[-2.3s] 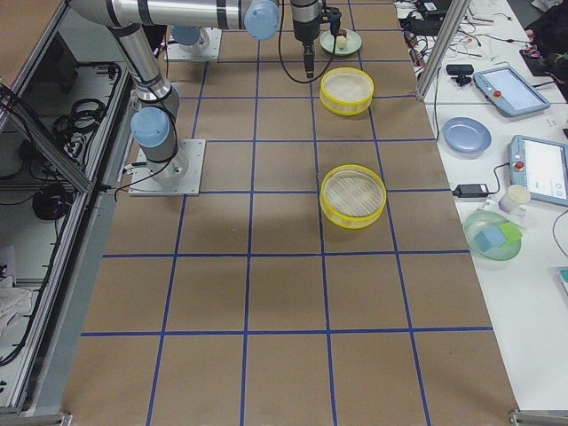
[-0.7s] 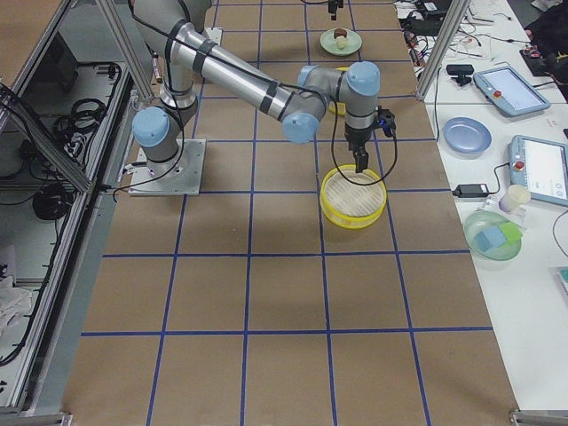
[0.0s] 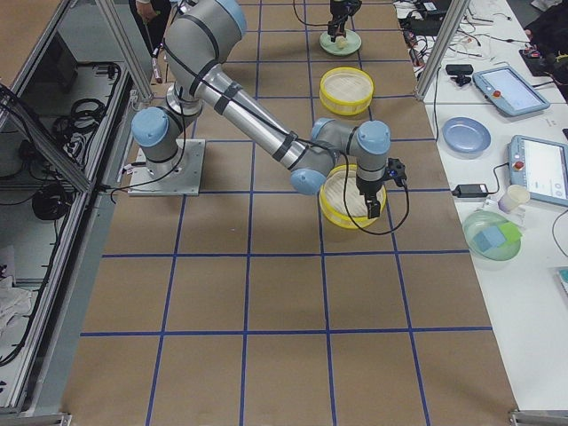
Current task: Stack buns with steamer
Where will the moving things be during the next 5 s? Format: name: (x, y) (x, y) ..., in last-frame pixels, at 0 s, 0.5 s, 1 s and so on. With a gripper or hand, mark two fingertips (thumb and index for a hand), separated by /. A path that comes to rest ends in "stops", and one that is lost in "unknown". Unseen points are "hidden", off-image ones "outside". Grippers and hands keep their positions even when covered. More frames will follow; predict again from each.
yellow steamer basket: (353, 196) (353, 196) (353, 196) (351, 196) (350, 185) (353, 154) (355, 123) (353, 99) (349, 76) (349, 76) (350, 80)
cream-white bun: (341, 42) (345, 39) (350, 37) (353, 47) (355, 54) hidden hidden hidden hidden hidden hidden
left gripper: (373, 218)/(373, 213) (369, 222)/(369, 217) (366, 226)/(366, 222) (364, 227)/(364, 223) (363, 216)/(363, 212) (362, 181)/(362, 177) (361, 145)/(361, 142) (352, 118)/(352, 114) (342, 92)/(342, 88) (342, 92)/(342, 88) (342, 96)/(342, 93)
right gripper: (334, 42)/(342, 38) (341, 40)/(346, 35) (348, 38)/(350, 33) (352, 48)/(353, 43) (355, 53)/(356, 48) (354, 48)/(355, 43) (353, 43)/(354, 38) outside outside outside outside
person's hand: (152, 16)/(146, 23) (150, 22)/(145, 29) (149, 28)/(144, 35) (149, 26)/(144, 33) (149, 25)/(144, 32) outside outside outside (81, 8)/(87, 19) (59, 20)/(62, 30) (33, 34)/(32, 43)

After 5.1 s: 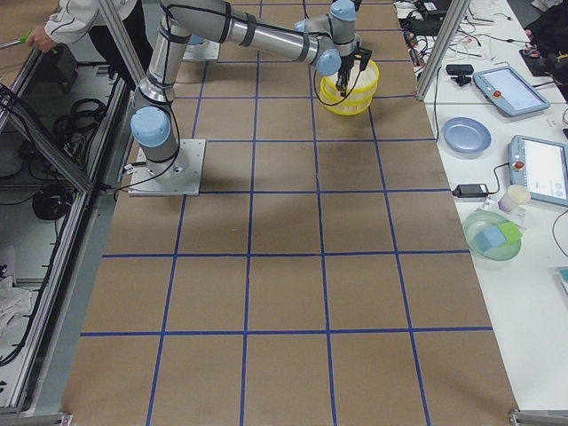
yellow steamer basket: (350, 81) (350, 82) (350, 80) (346, 77) (340, 73) (335, 70) (332, 69) (332, 70) (331, 71) (331, 75) (331, 78)
yellow steamer basket: (346, 91) (346, 91) (346, 91) (343, 89) (338, 87) (334, 85) stops
brown bun: hidden hidden (355, 18) (354, 13) (353, 8) (353, 2) stops
left gripper: (343, 97)/(343, 93) (342, 99)/(342, 96) (338, 97)/(338, 93) (334, 93)/(334, 89) (330, 89)/(330, 85) (326, 85)/(326, 81) (325, 85)/(325, 81) (324, 87)/(324, 84) (325, 90)/(325, 86) (330, 93)/(330, 89) (335, 95)/(335, 92)
person's hand: (29, 36)/(27, 44) (46, 22)/(43, 29) (68, 21)/(67, 28) outside outside outside outside outside outside outside (140, 42)/(136, 47)

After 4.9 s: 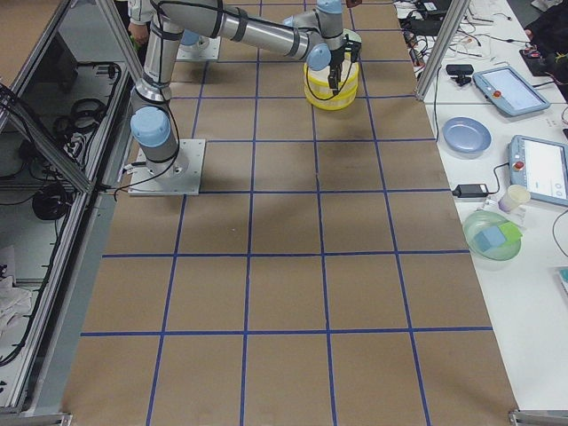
yellow steamer basket: (331, 87) (333, 90) (336, 93) stops
brown bun: (353, 2) (353, 2) (353, 2) (353, 2) hidden hidden (354, 4) hidden (331, 59) (332, 67) (333, 76)
left gripper: (335, 95)/(335, 91) (339, 98)/(339, 95) (344, 101)/(344, 98) (348, 103)/(348, 99) (352, 103)/(352, 99) (350, 99)/(350, 95) (331, 84)/(331, 79) (316, 75)/(316, 70) stops
right gripper: outside outside outside outside outside outside (351, 10)/(353, 5) (341, 40)/(346, 37) (331, 60)/(335, 54) (332, 55)/(338, 52) (336, 46)/(345, 47)
person's hand: (142, 41)/(138, 46) (132, 47)/(129, 53) (122, 53)/(121, 61) (116, 54)/(116, 62) (116, 49)/(116, 56) (115, 44)/(115, 51) stops

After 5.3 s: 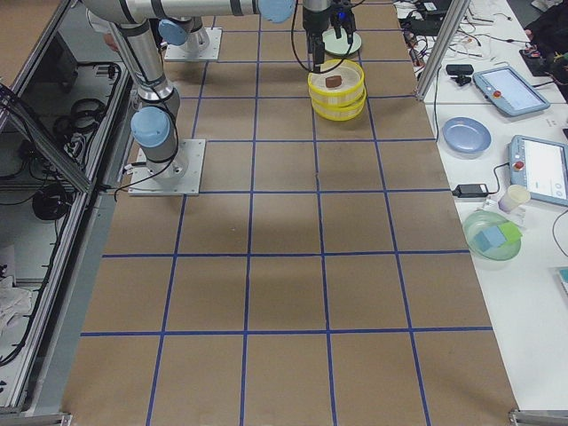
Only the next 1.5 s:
right gripper: (338, 39)/(350, 43) (340, 35)/(350, 38) (342, 31)/(350, 33) (343, 27)/(350, 27)

